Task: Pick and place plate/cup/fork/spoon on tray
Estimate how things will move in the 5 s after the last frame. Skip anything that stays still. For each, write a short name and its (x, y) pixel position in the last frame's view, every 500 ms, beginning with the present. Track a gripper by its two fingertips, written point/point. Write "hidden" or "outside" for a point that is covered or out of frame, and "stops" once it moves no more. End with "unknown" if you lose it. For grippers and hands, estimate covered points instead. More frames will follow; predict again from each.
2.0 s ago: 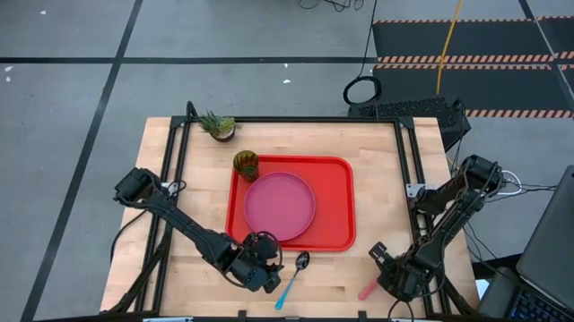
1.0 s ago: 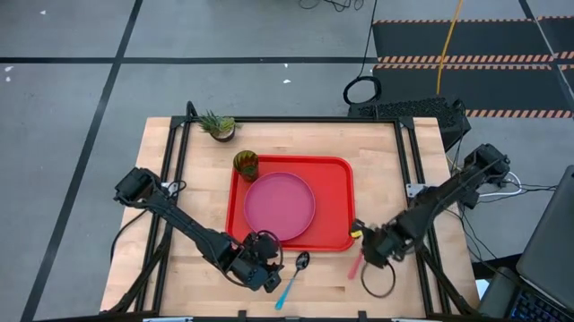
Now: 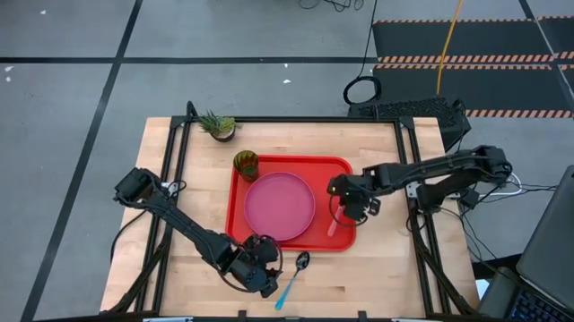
fork with pink handle: (340, 210) (333, 208) (335, 210) (325, 208) (322, 205) stops
robot's left gripper: (278, 261)/(282, 272) (277, 255)/(281, 267) (280, 248)/(284, 260) (277, 242)/(280, 255) stops
robot's right gripper: (341, 205)/(340, 204) (333, 202)/(333, 202) (334, 203)/(334, 203) (325, 202)/(325, 202) (324, 198)/(324, 198) (321, 196)/(321, 196) (322, 195)/(321, 195) (324, 196)/(324, 196) (323, 197)/(323, 197) (326, 198)/(320, 197) (326, 194)/(319, 192)

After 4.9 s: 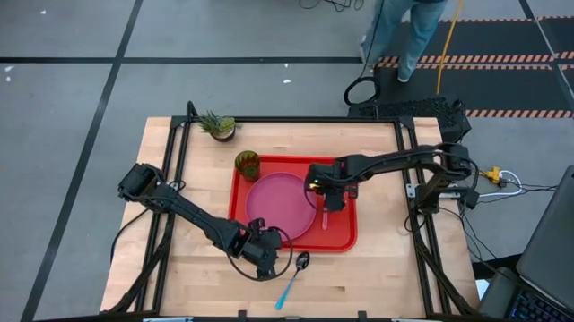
robot's left gripper: (275, 245)/(278, 257) (275, 245)/(278, 257) (271, 253)/(277, 264) (272, 273)/(277, 280) (285, 286)/(287, 289) (292, 280)/(295, 283) (286, 277)/(289, 281) (290, 284)/(292, 287) (302, 286)/(305, 291) (292, 276)/(297, 283) (289, 276)/(295, 285)
robot's right gripper: (325, 195)/(319, 193) (332, 209)/(325, 207) (333, 233)/(329, 226) (349, 231)/(348, 223) (365, 230)/(365, 222) (366, 229)/(365, 222) (367, 219)/(365, 212) (367, 208)/(367, 200) (371, 205)/(371, 197) (361, 194)/(363, 185) (360, 193)/(361, 185)

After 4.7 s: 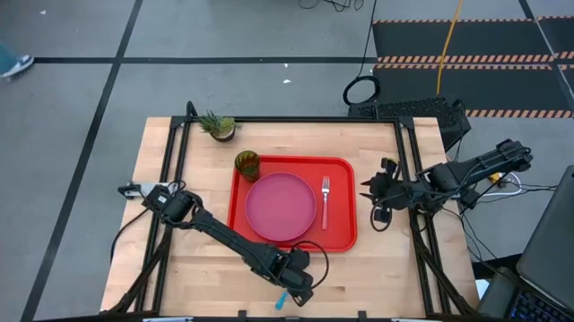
spoon with blue handle: (292, 280) (292, 280) (292, 280) (296, 279) (306, 272) (325, 242) (340, 217) (342, 207) (345, 203) (343, 200) (341, 201)
robot's left gripper: (295, 278)/(301, 286) (289, 274)/(296, 282) (289, 276)/(294, 280) (299, 287)/(299, 287) (311, 271)/(311, 272) (331, 236)/(331, 236) (342, 210)/(342, 210) (342, 202)/(342, 202) (349, 195)/(349, 195) (344, 193)/(344, 193) (344, 195)/(344, 195)
robot's right gripper: (360, 193)/(362, 185) (359, 193)/(361, 185) (359, 190)/(360, 182) (357, 190)/(359, 182) (358, 190)/(359, 182) (363, 188)/(364, 179) (367, 184)/(367, 175) (376, 187)/(375, 178) stops

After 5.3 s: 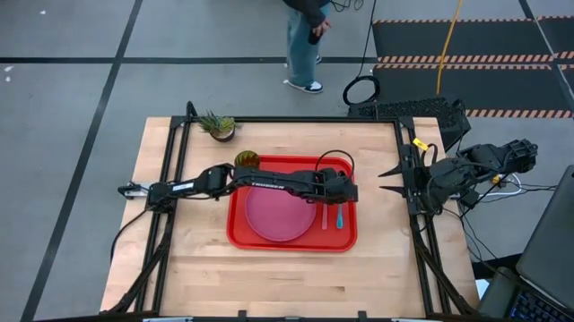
robot's left gripper: (341, 196)/(341, 196) (343, 201)/(343, 201) (341, 201)/(341, 201) (340, 203)/(341, 203) (339, 202)/(344, 202) (341, 198)/(347, 198) (339, 195)/(345, 195) (339, 187)/(346, 187) (339, 180)/(345, 185) (317, 197)/(321, 204) (285, 197)/(288, 205)
robot's right gripper: (379, 187)/(378, 178) (379, 187)/(378, 178) (380, 187)/(379, 178) (380, 187)/(379, 178) (380, 187)/(379, 178) (381, 187)/(380, 178) (381, 187)/(380, 178) (381, 187)/(380, 178) (383, 188)/(383, 179) (361, 197)/(362, 189) (346, 185)/(348, 178)

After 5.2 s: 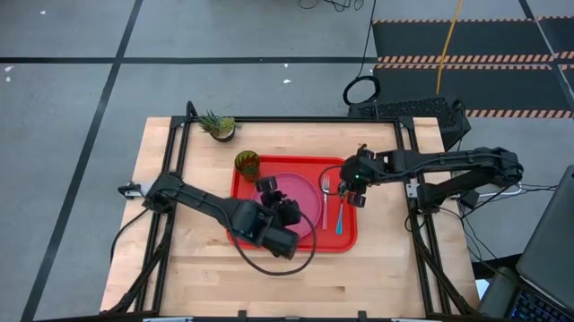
robot's left gripper: (285, 194)/(287, 202) (315, 207)/(313, 217) (285, 188)/(284, 196) (269, 189)/(267, 197) (265, 189)/(264, 197) (264, 192)/(263, 201) (264, 194)/(262, 202) stops
robot's right gripper: (345, 184)/(347, 176) (343, 183)/(345, 176) (347, 180)/(350, 173) (349, 174)/(353, 168) (346, 175)/(350, 170) (346, 178)/(349, 173) (344, 182)/(347, 176) (342, 184)/(344, 178) (338, 183)/(341, 177) (336, 178)/(338, 172) (335, 177)/(338, 171)

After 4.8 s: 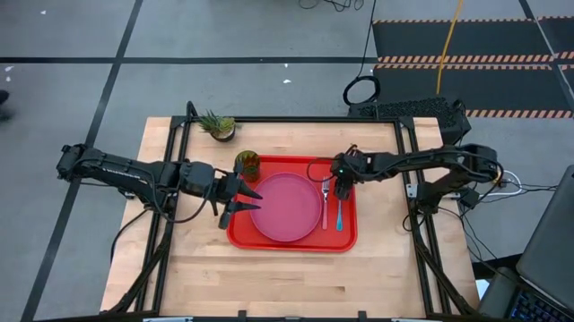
robot's left gripper: (263, 199)/(261, 207) (263, 194)/(261, 202) (248, 175)/(248, 183) (232, 177)/(232, 184) (232, 185)/(232, 191) (231, 191)/(231, 192) (226, 190)/(226, 190) stops
robot's right gripper: (336, 179)/(339, 173) (338, 175)/(341, 169) (342, 174)/(345, 167) (351, 181)/(351, 174) (353, 191)/(352, 184) (353, 195)/(352, 188) (359, 192)/(359, 192) stops

